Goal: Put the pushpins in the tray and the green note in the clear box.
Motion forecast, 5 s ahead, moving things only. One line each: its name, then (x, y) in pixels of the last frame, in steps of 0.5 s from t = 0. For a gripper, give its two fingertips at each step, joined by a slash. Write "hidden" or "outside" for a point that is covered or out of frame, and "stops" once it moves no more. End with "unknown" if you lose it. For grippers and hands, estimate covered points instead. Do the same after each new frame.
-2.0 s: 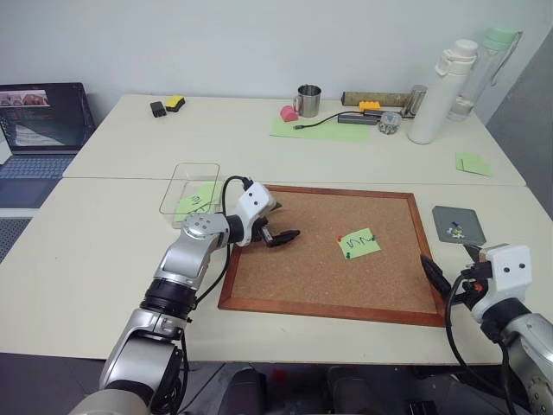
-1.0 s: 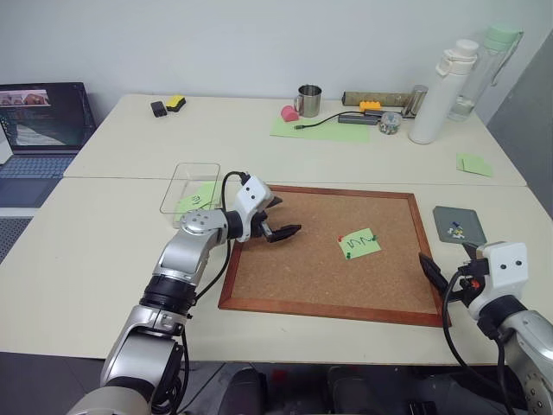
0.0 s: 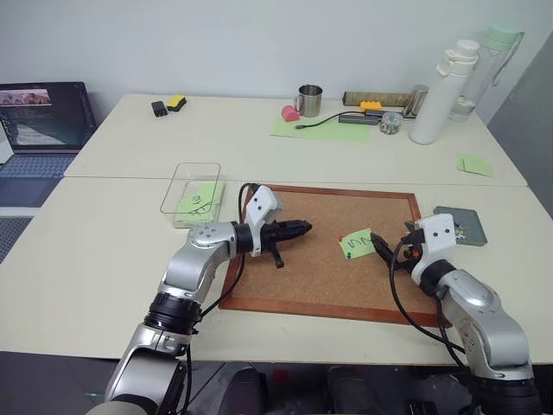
left gripper: (308, 223)/(312, 227) (314, 245)/(317, 247) stops
right gripper: (371, 233)/(404, 222) (361, 232)/(393, 224) (360, 232)/(386, 226) (367, 232)/(379, 228) (371, 223)/(376, 221) (375, 222)/(383, 219) (367, 228)/(378, 226) (368, 225)/(376, 223) (369, 222)/(374, 219) (390, 218)/(394, 216) (442, 217)/(447, 215)

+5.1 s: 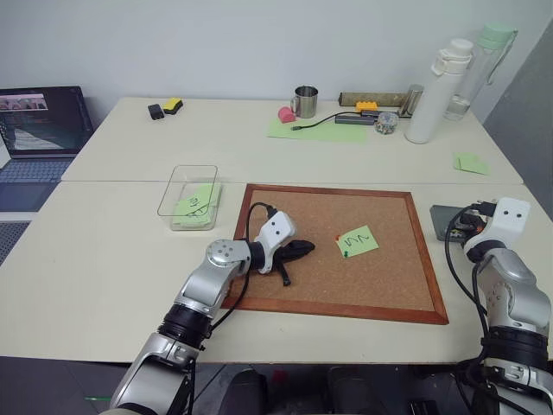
green pushpin: (346, 253) (346, 253) (346, 253) (346, 253) (346, 253) hidden hidden hidden (446, 225) hidden (442, 224)
right gripper: (453, 217)/(457, 215) (442, 216)/(458, 213) (368, 244)/(384, 235) (335, 251)/(350, 240) (335, 250)/(343, 243) (340, 240)/(344, 237) (389, 223)/(393, 221) (453, 217)/(461, 215) (443, 212)/(460, 210) (401, 218)/(422, 211) (332, 239)/(350, 227)

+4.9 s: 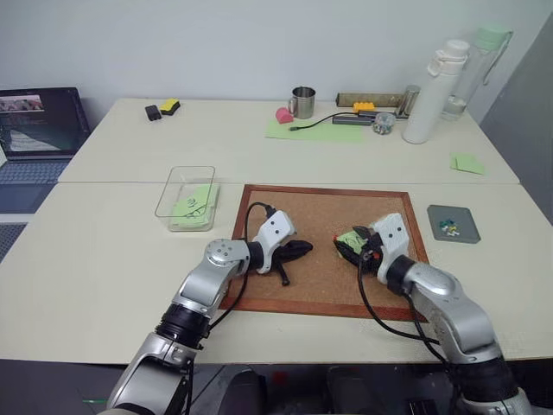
green note with scribble: (354, 243) (354, 243) (354, 243) (369, 233) (370, 220) (359, 215) (351, 215) (349, 214) (344, 213) (345, 217) (374, 228)
left gripper: (310, 245)/(313, 247) (310, 245)/(313, 247) (310, 245)/(313, 247) (310, 242)/(314, 247) (320, 229)/(332, 241) (332, 220)/(353, 235) (336, 216)/(354, 228) (340, 219)/(347, 224) (337, 220)/(340, 222) (339, 222)/(342, 224) (363, 231)/(369, 235)
right gripper: (334, 239)/(353, 227) (328, 237)/(337, 231) (329, 237)/(333, 233) (344, 227)/(347, 223) (346, 211)/(349, 208) (337, 203)/(340, 200) (329, 204)/(332, 200) (327, 203)/(330, 200) (328, 202)/(330, 199) (352, 199)/(356, 196) (455, 196)/(459, 194)

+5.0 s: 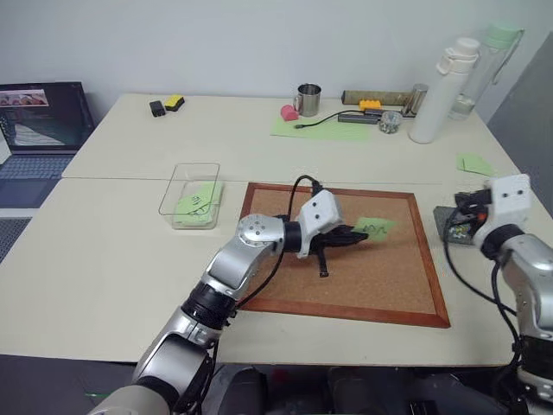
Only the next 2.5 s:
green note with scribble: (374, 228) (381, 239) (383, 231) (246, 146) (189, 182) (207, 199)
left gripper: (363, 231)/(369, 235) (367, 241)/(373, 246) (369, 233)/(375, 239) (241, 157)/(246, 159) (186, 183)/(196, 184) (199, 166)/(230, 168)
right gripper: (455, 196)/(459, 194) (454, 214)/(458, 212) (453, 213)/(475, 210) (376, 205)/(391, 191) (339, 218)/(352, 201) (351, 214)/(365, 199)

